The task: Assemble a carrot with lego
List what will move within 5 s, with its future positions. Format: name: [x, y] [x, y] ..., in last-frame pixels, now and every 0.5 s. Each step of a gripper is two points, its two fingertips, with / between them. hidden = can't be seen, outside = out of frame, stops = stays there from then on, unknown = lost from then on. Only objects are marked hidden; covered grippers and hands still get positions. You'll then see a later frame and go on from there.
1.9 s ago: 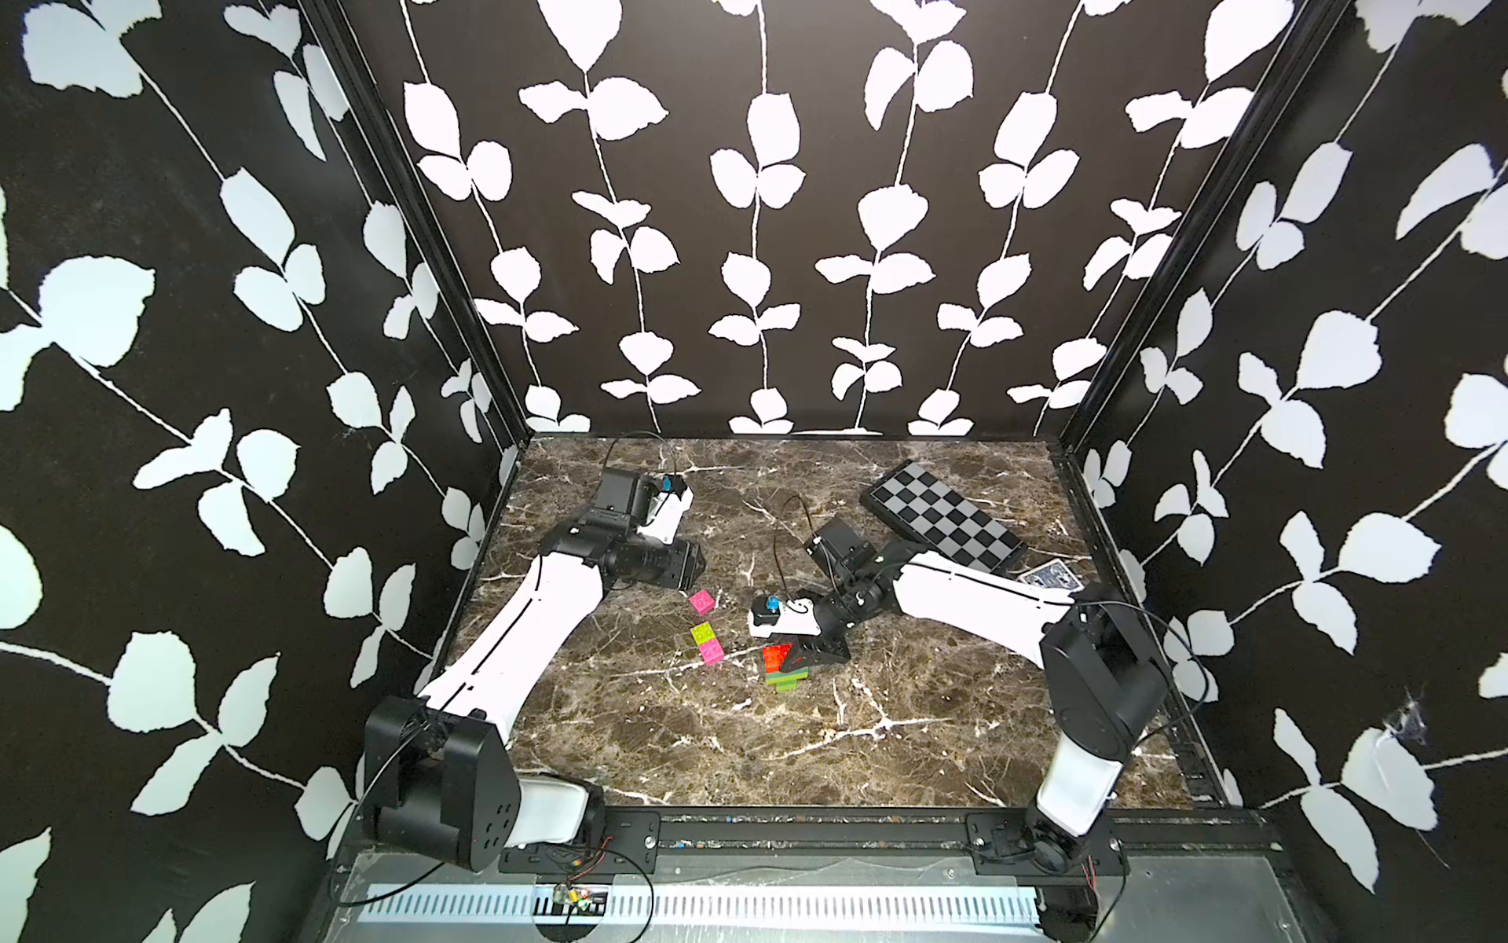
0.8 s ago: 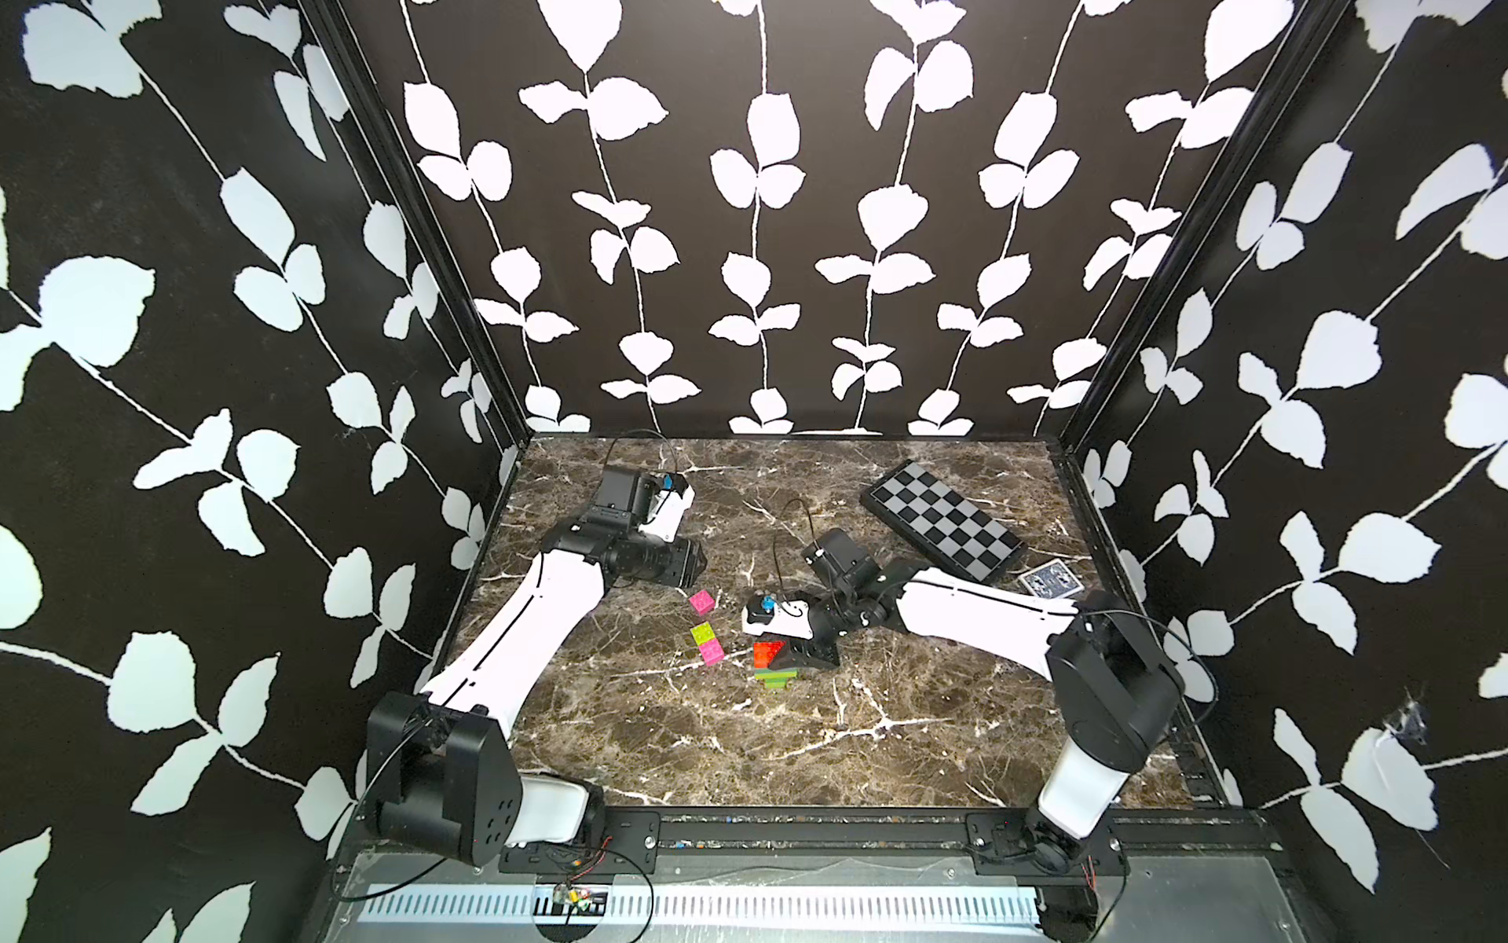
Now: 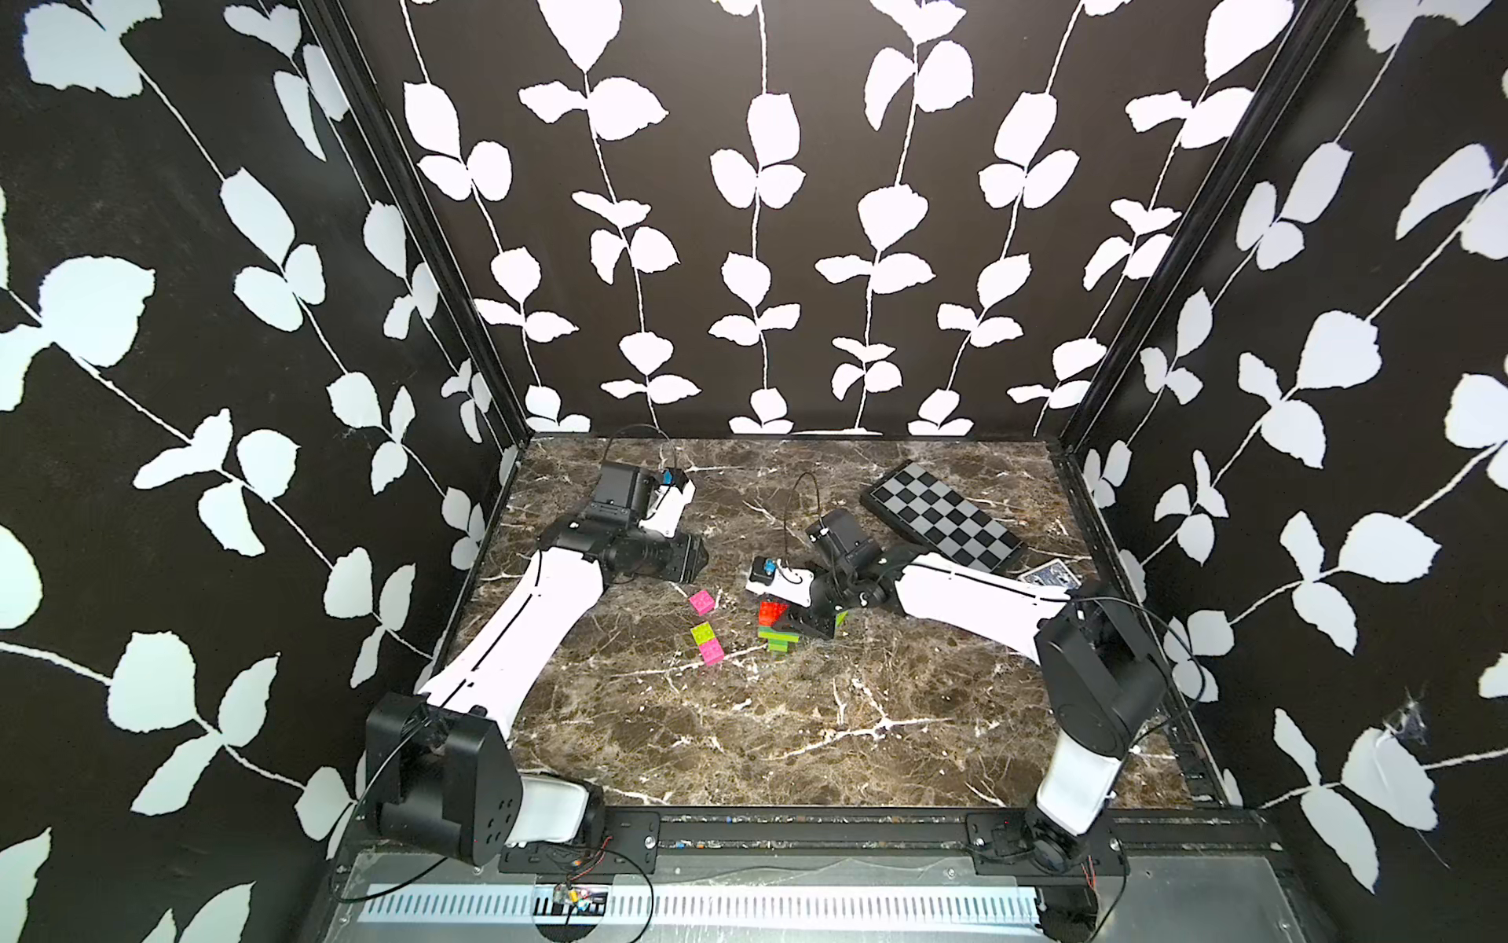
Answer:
small pink lego brick: [702, 601] [702, 601] hidden hidden hidden hidden hidden hidden [782, 608] stops
robot's left gripper: [677, 553]/[706, 559] [677, 559]/[706, 563] [684, 622]/[715, 625] [690, 594]/[722, 608] [686, 599]/[709, 611] [694, 598]/[707, 605] [714, 554]/[726, 565] [775, 594]/[772, 612] stops
robot's right gripper: [775, 628]/[778, 606] [775, 610]/[786, 574] [824, 597]/[847, 567] [840, 596]/[867, 578] [843, 595]/[867, 579] [842, 597]/[866, 582] [877, 582]/[909, 568] [890, 579]/[925, 568] stops

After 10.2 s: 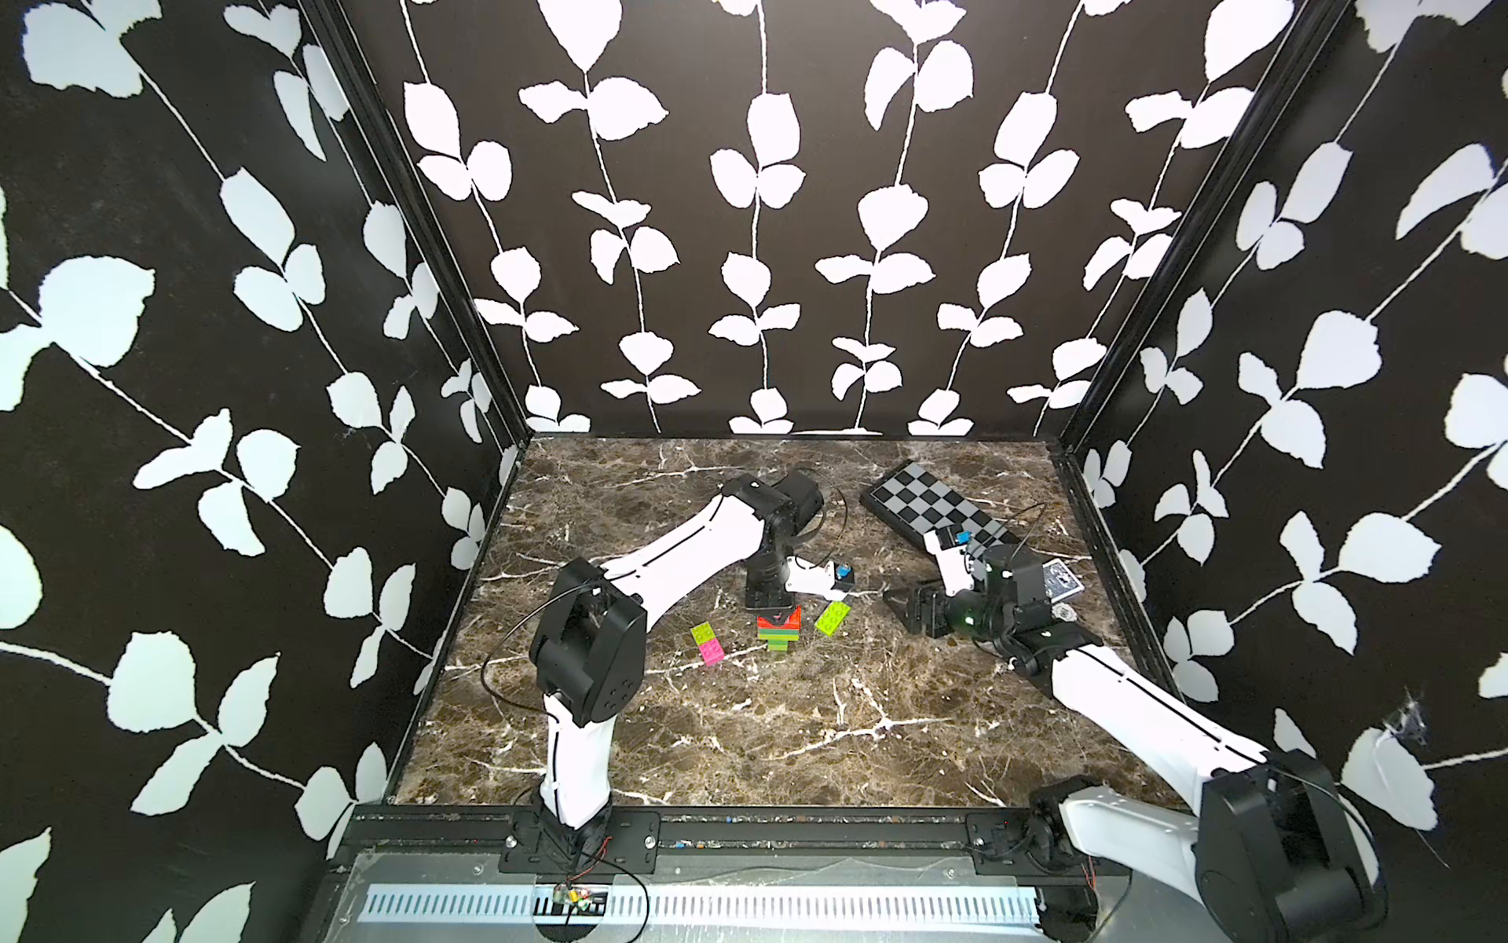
long lime lego brick: [832, 618] [832, 618] [832, 618] [832, 618] [833, 617] [835, 614] [836, 613] hidden hidden [789, 606] [786, 607]
robot's left gripper: [778, 605]/[778, 621] [791, 594]/[792, 621] [832, 552]/[849, 577] [827, 610]/[846, 633] [824, 613]/[842, 634] [828, 610]/[846, 627] [834, 609]/[845, 620] [850, 551]/[858, 565] [785, 593]/[784, 610] stops
robot's right gripper: [885, 595]/[918, 586] [888, 592]/[922, 584] [929, 577]/[971, 577] [957, 576]/[1003, 582] [954, 579]/[999, 584] [952, 580]/[996, 585] [951, 579]/[995, 585] [956, 583]/[997, 584] [942, 591]/[981, 590] stops

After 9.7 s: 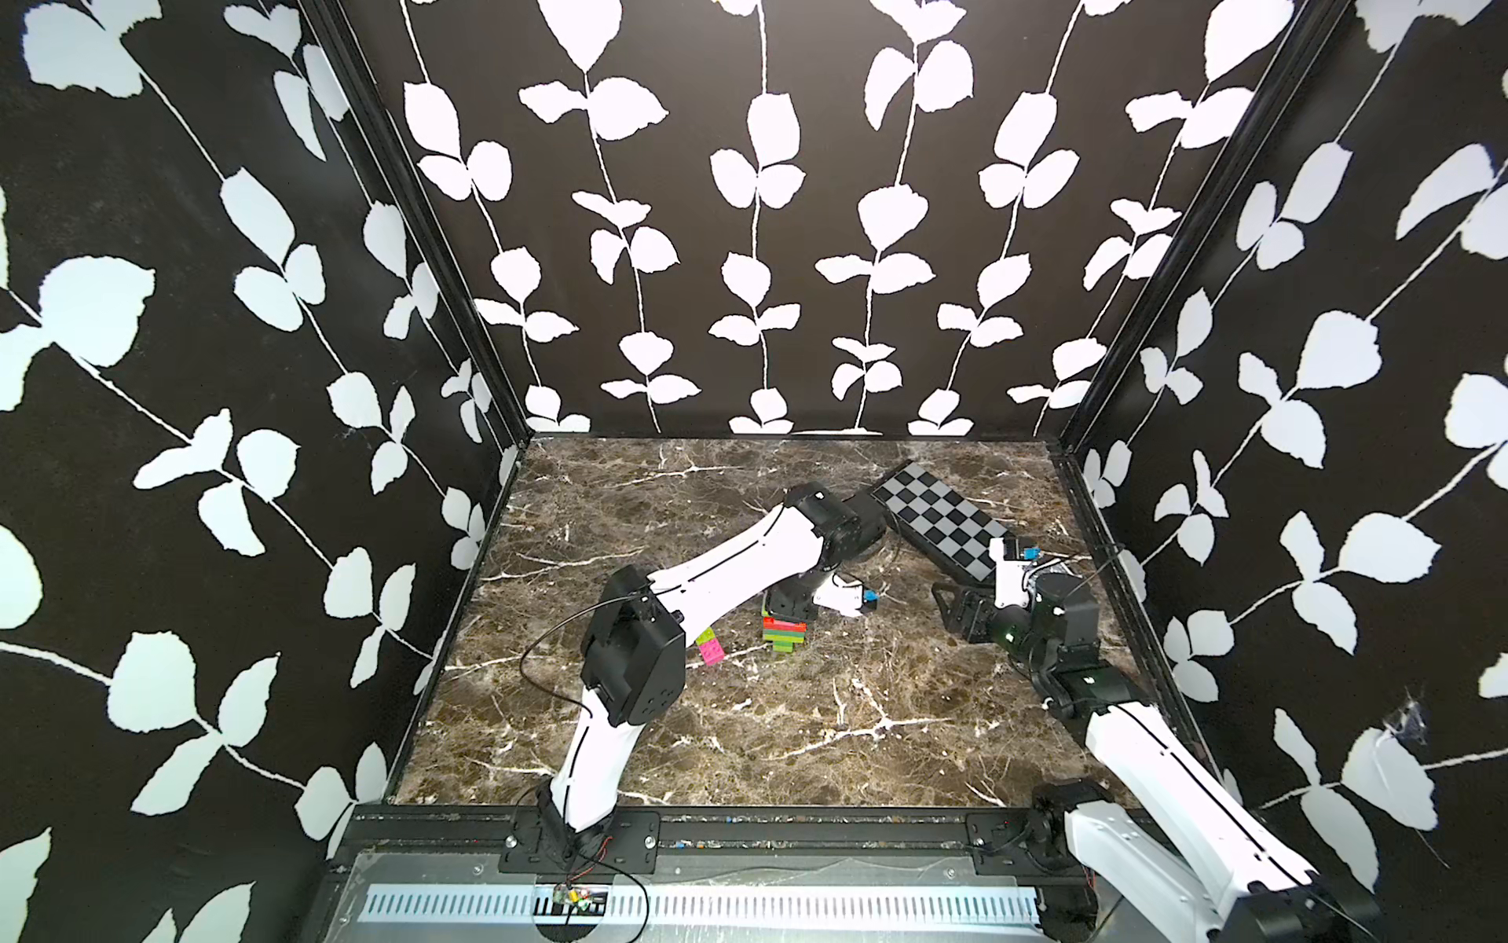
robot's left gripper: [781, 600]/[779, 617] [786, 605]/[784, 621] [790, 602]/[788, 621] [795, 592]/[796, 628] [709, 584]/[740, 602] [692, 647]/[729, 648] [699, 651]/[728, 650] [711, 636]/[729, 638] [720, 619]/[745, 623] stops

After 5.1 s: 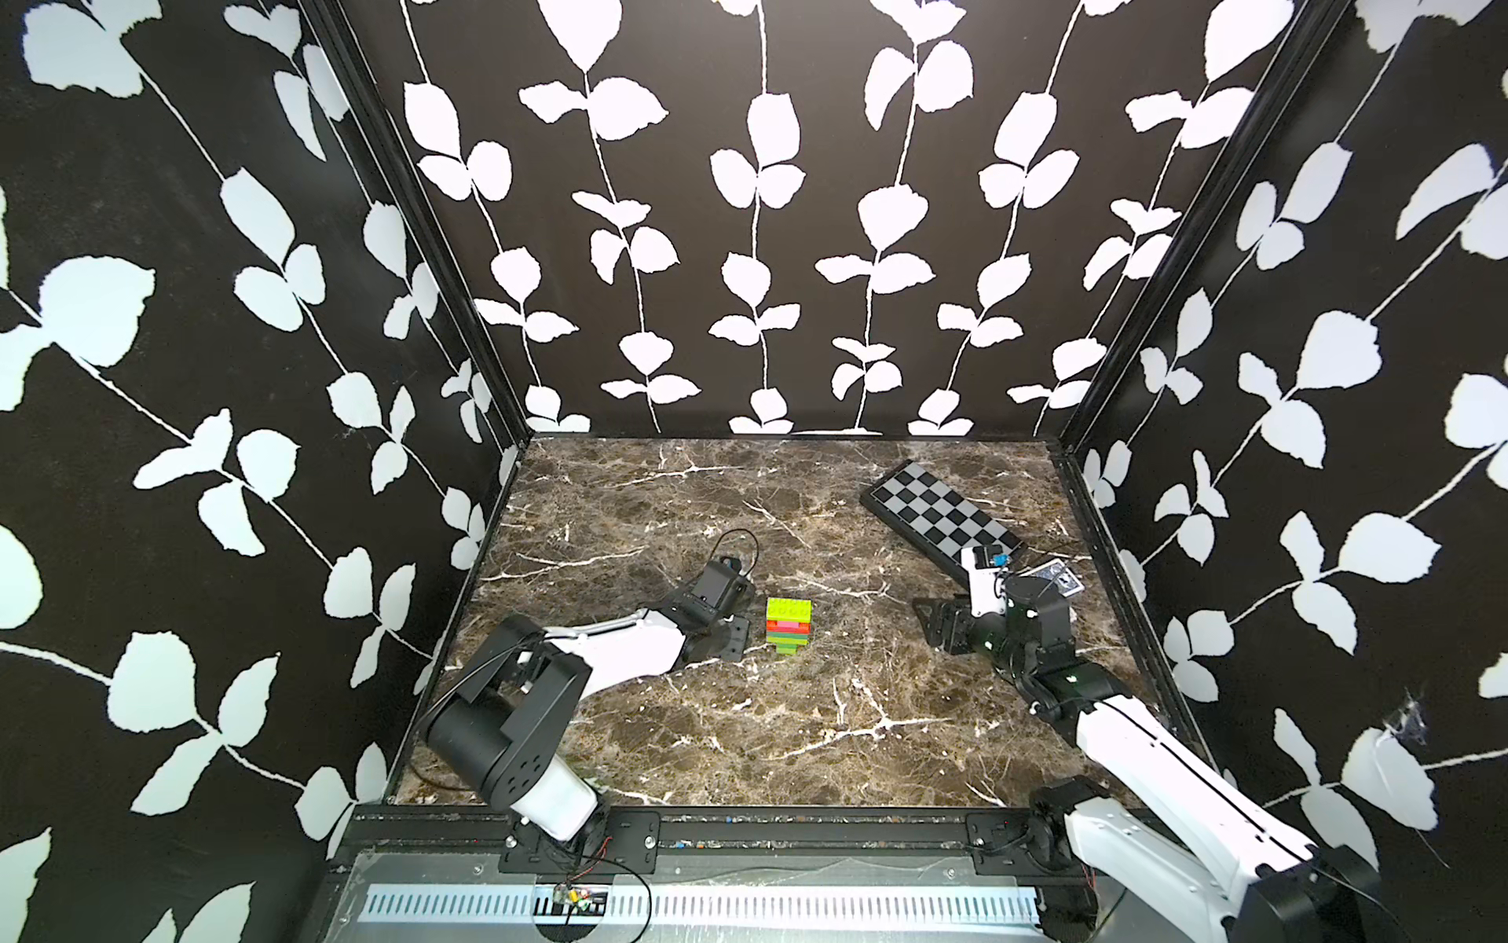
small pink lego brick: hidden [745, 587] [762, 596] stops
robot's left gripper: [719, 629]/[736, 633] [728, 578]/[743, 591] [760, 591]/[761, 611] stops
robot's right gripper: [914, 602]/[953, 599] [872, 588]/[907, 586] [817, 601]/[846, 602] [806, 604]/[832, 607] [802, 603]/[824, 607] stops

